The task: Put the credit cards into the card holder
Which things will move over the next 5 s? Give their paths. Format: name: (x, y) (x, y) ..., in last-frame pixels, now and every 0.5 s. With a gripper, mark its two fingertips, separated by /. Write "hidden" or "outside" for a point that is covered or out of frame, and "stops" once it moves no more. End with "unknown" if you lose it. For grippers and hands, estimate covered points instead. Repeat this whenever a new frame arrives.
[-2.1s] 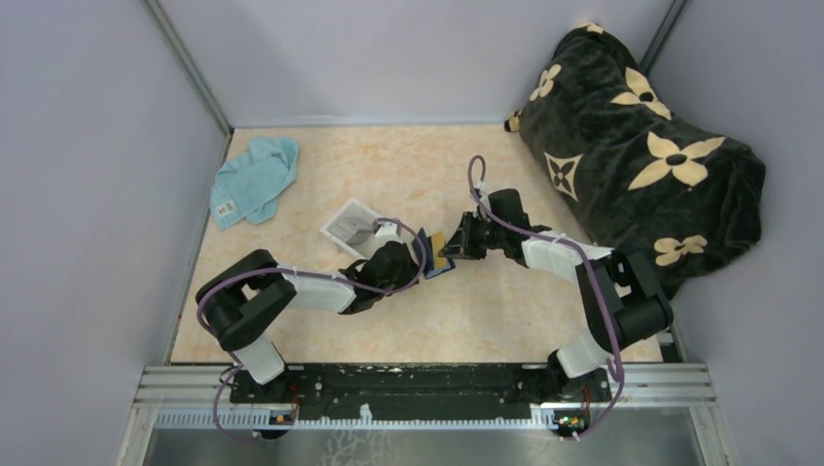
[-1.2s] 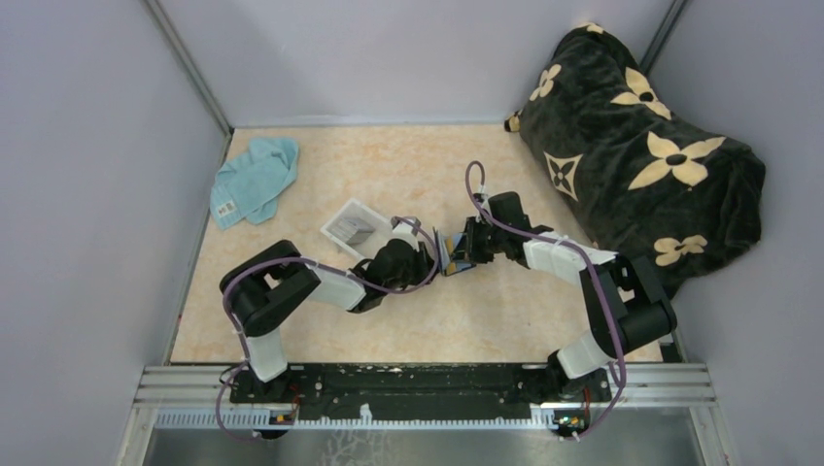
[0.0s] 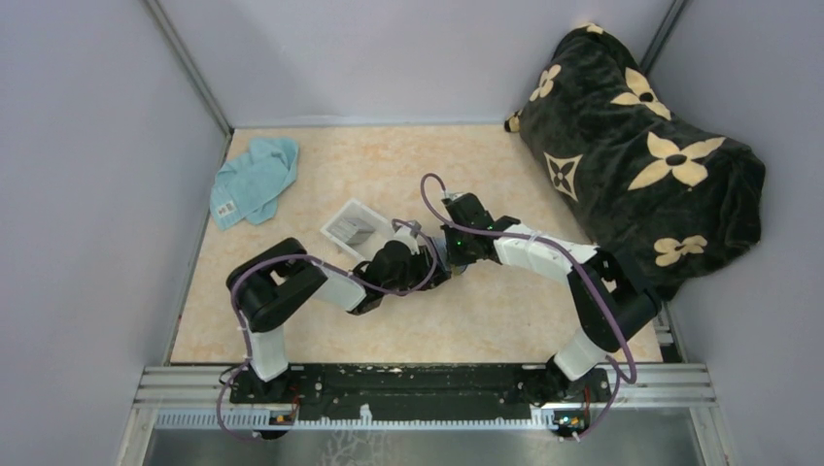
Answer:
blue card holder: (449, 257) (440, 260) (442, 259) (445, 258) (449, 255) (455, 252) (461, 249) (467, 246) (471, 241) stops
gold card with black stripe: (455, 264) (447, 265) hidden hidden hidden (469, 250) (475, 246) (476, 242) stops
robot's left gripper: (444, 277)/(449, 277) (419, 296)/(426, 295) (429, 264)/(437, 263) (434, 267)/(440, 267) (436, 266)/(442, 265) (443, 262)/(448, 261) stops
robot's right gripper: (450, 261)/(450, 261) (441, 262)/(441, 262) (446, 258)/(446, 258) (452, 255)/(452, 255) (462, 254)/(462, 254) (473, 247)/(473, 247) (479, 241)/(479, 241) (476, 241)/(476, 241) (476, 237)/(476, 237) (483, 239)/(483, 239) (486, 241)/(486, 241)

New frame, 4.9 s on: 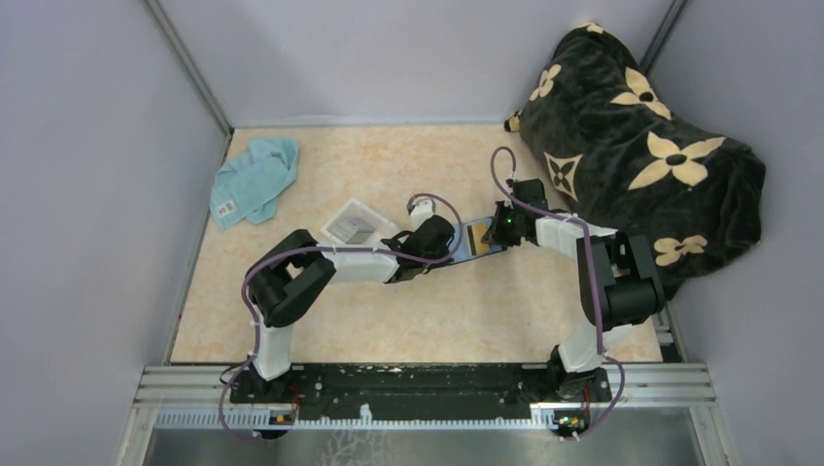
robot's left gripper: (444, 258)/(444, 258) (443, 258)/(443, 258) (443, 258)/(443, 258) (444, 258)/(444, 258) (444, 257)/(444, 257) (443, 256)/(443, 256) (438, 252)/(439, 251) (432, 247)/(438, 245) stops
robot's right gripper: (485, 241)/(485, 241) (488, 241)/(488, 241) (492, 241)/(492, 241) (488, 241)/(488, 241) (485, 238)/(485, 238) (478, 243)/(478, 243) (475, 251)/(475, 251) (471, 253)/(471, 253) (473, 254)/(473, 254) (467, 253)/(467, 253) (466, 254)/(469, 256)

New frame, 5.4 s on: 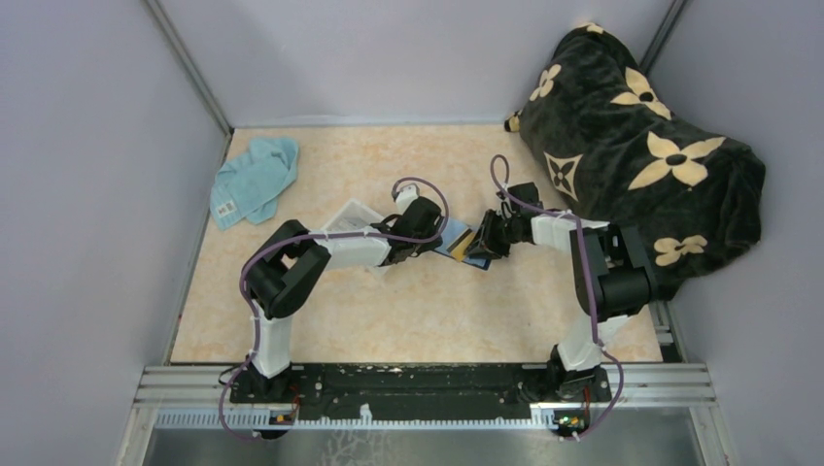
robot's right gripper: (467, 252)/(471, 255) (472, 247)/(476, 250) (474, 245)/(478, 248) (474, 238)/(477, 239) (473, 234)/(477, 236) (478, 241)/(478, 241) (480, 248)/(480, 248) (480, 253)/(480, 253) (478, 247)/(478, 247) (477, 241)/(477, 241) (475, 236)/(475, 236)

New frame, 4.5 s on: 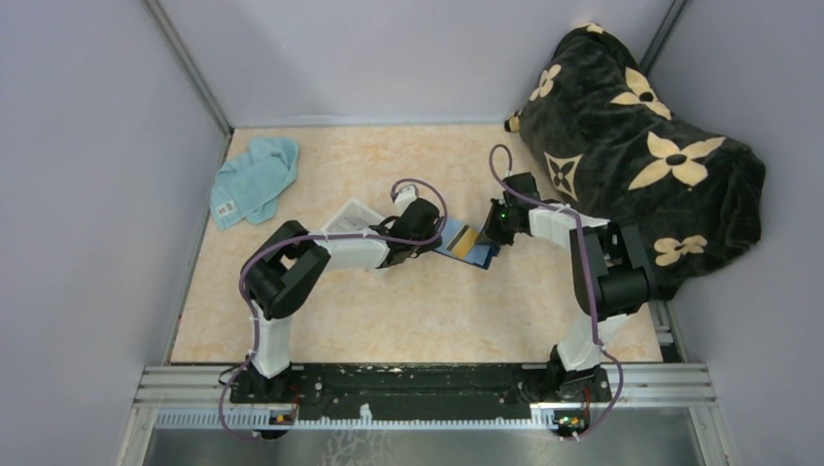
robot's right gripper: (477, 241)/(477, 241) (475, 236)/(475, 236) (473, 235)/(473, 235) (473, 239)/(478, 241) (471, 239)/(475, 241) (464, 240)/(469, 242) (461, 236)/(466, 238) stops

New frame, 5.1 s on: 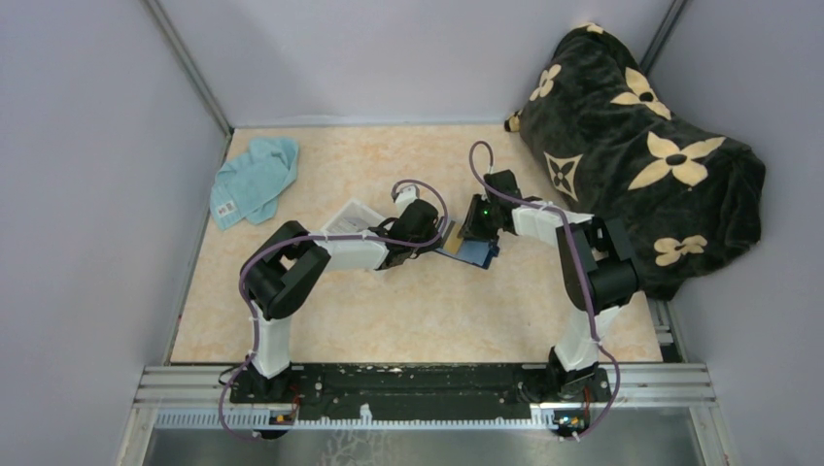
blue card holder: (466, 243) (465, 243) (442, 247) stops
gold card with black stripe: (453, 238) (451, 237) (427, 244) stops
white plastic tray: (360, 233) (360, 233) (354, 239) (350, 240) (348, 241) stops
robot's left gripper: (428, 245)/(435, 243) (427, 244)/(435, 242) (408, 246)/(432, 239) (399, 255)/(427, 252) (402, 209)/(433, 206) (341, 238)/(374, 223) (308, 250)/(335, 229) (305, 265)/(333, 245) (310, 264)/(338, 245) (314, 276)/(333, 261) (314, 265)/(326, 253)
robot's right gripper: (459, 235)/(464, 237) (456, 234)/(461, 236) (454, 231)/(464, 233) (459, 218)/(469, 219) (450, 210)/(459, 209) (383, 208)/(392, 204) (332, 210)/(341, 206) (334, 223)/(344, 218) stops

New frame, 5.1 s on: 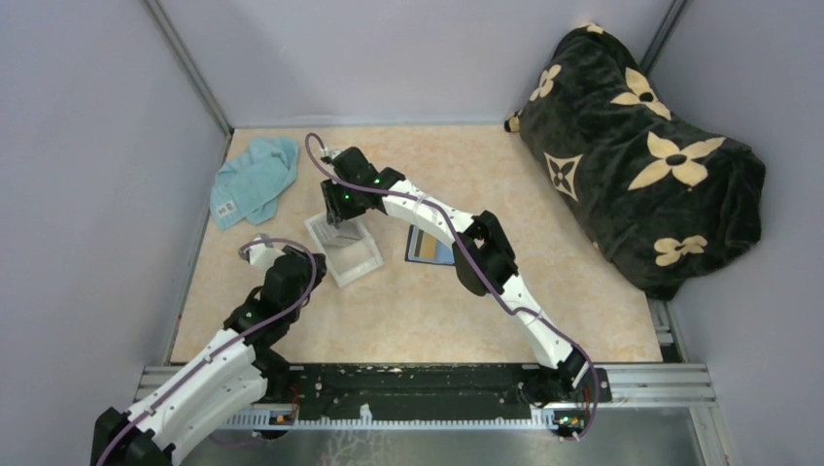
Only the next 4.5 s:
robot's left gripper: (315, 261)/(321, 254) (316, 278)/(316, 278) (321, 269)/(321, 269) stops

